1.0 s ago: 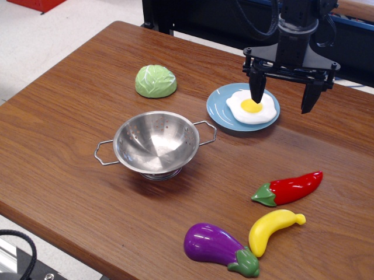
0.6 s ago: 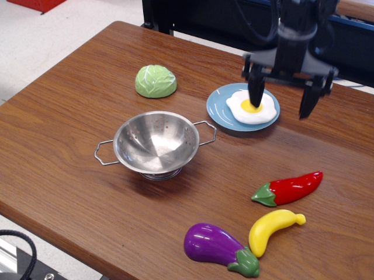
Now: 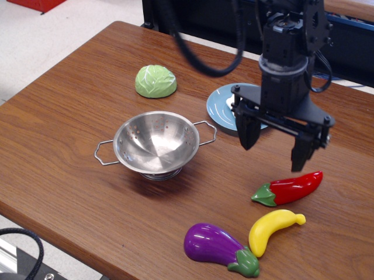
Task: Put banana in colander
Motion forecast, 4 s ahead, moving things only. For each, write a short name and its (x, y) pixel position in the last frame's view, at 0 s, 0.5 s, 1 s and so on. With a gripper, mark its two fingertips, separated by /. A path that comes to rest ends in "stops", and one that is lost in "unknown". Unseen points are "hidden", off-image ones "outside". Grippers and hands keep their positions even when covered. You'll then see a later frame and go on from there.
yellow toy banana: (272, 228) (272, 228) (272, 228) (274, 230) (278, 235) (255, 159) (171, 108) (150, 131) (151, 146)
black robot gripper: (247, 149)/(297, 171) (244, 181)/(292, 213) (241, 208)/(286, 245) (250, 223)/(287, 251) (264, 236)/(287, 250) (241, 159)/(264, 169) (159, 110)/(179, 118) (140, 127)/(163, 138) (141, 123)/(182, 139)

